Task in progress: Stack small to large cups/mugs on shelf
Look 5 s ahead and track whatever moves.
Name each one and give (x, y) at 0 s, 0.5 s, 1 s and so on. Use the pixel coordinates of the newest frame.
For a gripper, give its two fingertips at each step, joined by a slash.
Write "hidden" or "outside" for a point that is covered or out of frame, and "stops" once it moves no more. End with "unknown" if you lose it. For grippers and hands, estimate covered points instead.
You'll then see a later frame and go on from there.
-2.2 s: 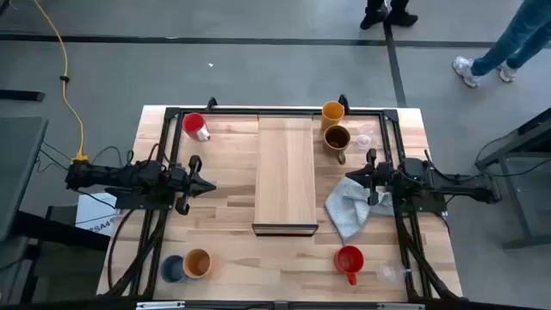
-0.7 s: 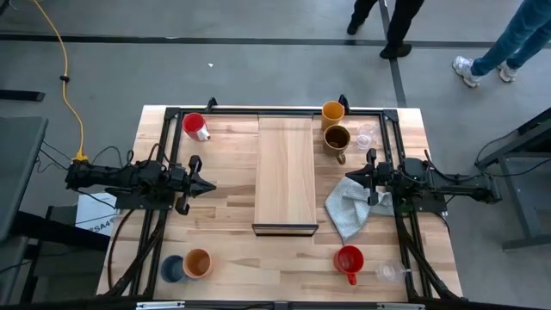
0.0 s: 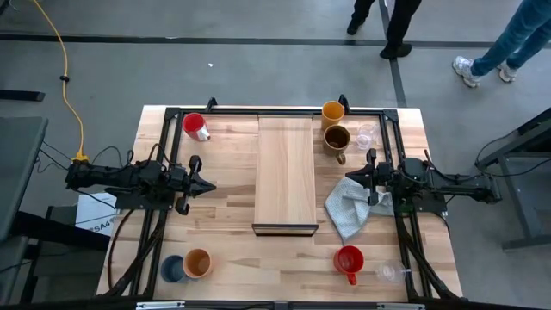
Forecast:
robot's left gripper: (216, 189)/(216, 189) (216, 189)/(216, 189) (212, 181)/(212, 181) (169, 133)/(169, 133) (180, 126)/(180, 126) (179, 111)/(179, 111) (187, 116)/(187, 116) stops
robot's right gripper: (345, 175)/(345, 175) (405, 146)/(405, 146) (393, 109)/(393, 109) (375, 110)/(375, 110) (367, 112)/(367, 112) (357, 112)/(358, 111) (349, 136)/(362, 136) (336, 154)/(350, 153) (334, 160)/(346, 157) (340, 157)/(343, 156) (345, 155)/(346, 155)

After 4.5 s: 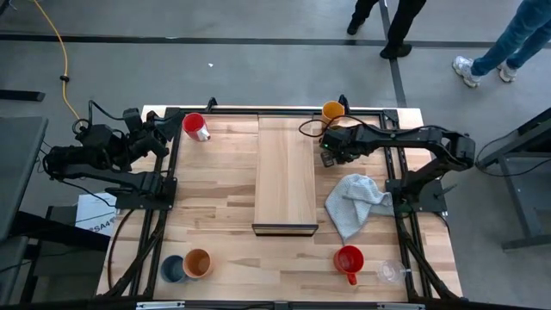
olive green mug: (337, 142) (339, 139) (323, 115) (308, 118) (304, 120) stops
robot's right gripper: (340, 157)/(343, 156) (345, 155)/(346, 155) (334, 129)/(335, 128) (320, 135)/(321, 134) (316, 136)/(318, 135) (315, 136)/(318, 134) (312, 136)/(317, 133) (307, 135)/(315, 129) (305, 133)/(314, 127) (308, 133)/(316, 127) (314, 137)/(321, 130)

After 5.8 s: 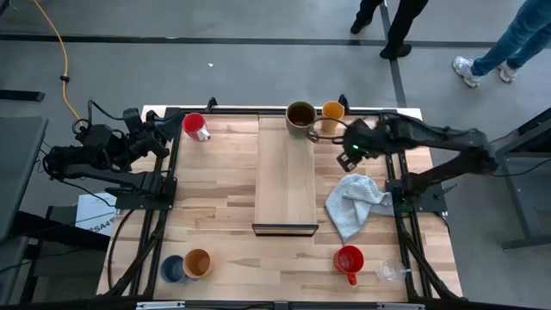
red mug with white handle: (195, 127) (195, 127) (195, 127) (195, 127) (195, 127) (195, 127) (196, 126) (196, 126) (193, 125) (195, 124) (217, 122)
robot's left gripper: (187, 114)/(187, 114) (217, 138)/(217, 139) (211, 143)/(220, 147) (205, 136)/(217, 133) (204, 136)/(215, 131) (206, 138)/(216, 132) (204, 135)/(213, 129) (206, 137)/(210, 134) (202, 138)/(204, 137) (196, 134)/(198, 133) (209, 120)/(211, 119)
robot's right gripper: (347, 153)/(355, 147) (329, 141)/(333, 135) stops

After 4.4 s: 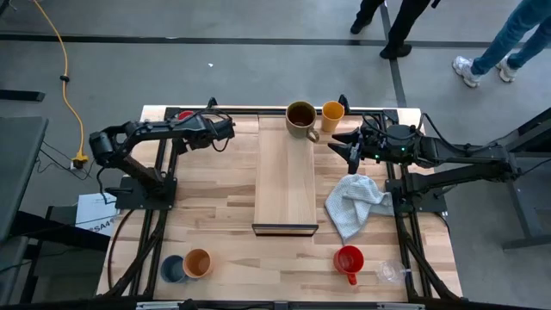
red mug with white handle: (190, 124) (213, 123) (235, 121) (257, 120) (264, 121) stops
robot's left gripper: (196, 136)/(198, 136) (204, 123)/(206, 123) (239, 129)/(241, 130) (253, 134)/(256, 135) (260, 136)/(263, 138) (262, 134)/(267, 137) (265, 134)/(269, 136) (263, 133)/(270, 137) (262, 136)/(275, 142) (255, 131)/(267, 137) (231, 117)/(240, 123)
robot's right gripper: (328, 144)/(331, 137) (328, 144)/(332, 136) (328, 141)/(332, 135) (328, 141)/(332, 135) (328, 141)/(332, 134) (328, 141)/(332, 134) (328, 141)/(332, 134) (328, 141)/(332, 134) (328, 141)/(332, 134) (328, 141)/(332, 134) (335, 126)/(341, 121)

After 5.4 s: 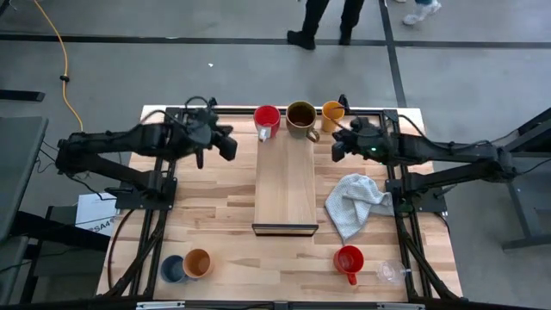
robot's left gripper: (233, 130)/(233, 130) (249, 145)/(249, 145) (253, 140)/(253, 140) (265, 146)/(265, 146) (262, 143)/(262, 143) (258, 136)/(258, 136) (257, 137)/(257, 137) (257, 137)/(257, 137) (257, 137)/(257, 137) (257, 137)/(257, 137) (226, 122)/(226, 123)
robot's right gripper: (331, 135)/(332, 135) (326, 130)/(326, 130) (317, 133)/(317, 133) (313, 136)/(313, 136) (311, 135)/(311, 135) (303, 138)/(303, 138) (304, 134)/(304, 134) (306, 138)/(306, 138) (331, 142)/(331, 142) (357, 146)/(358, 146) (351, 142)/(359, 138)

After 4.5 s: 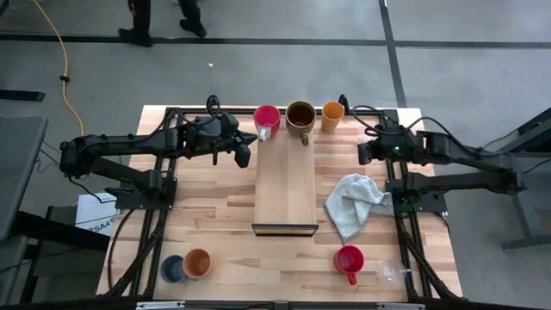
yellow-orange cup: (332, 115) (332, 115) (332, 115) (332, 115) (333, 115) (336, 111) (340, 106) (328, 125) (311, 146) (305, 156) (304, 158)
robot's left gripper: (257, 137)/(257, 137) (226, 122)/(226, 123) (205, 117)/(212, 122) (217, 124)/(224, 129) stops
robot's right gripper: (357, 146)/(358, 146) (351, 142)/(359, 138) (347, 117)/(356, 118) (339, 112)/(348, 116) (335, 113)/(345, 116) (342, 113)/(343, 113) (352, 97)/(352, 97) (346, 113)/(346, 113) (320, 137)/(320, 137) (312, 148)/(312, 148) (312, 147)/(312, 147)

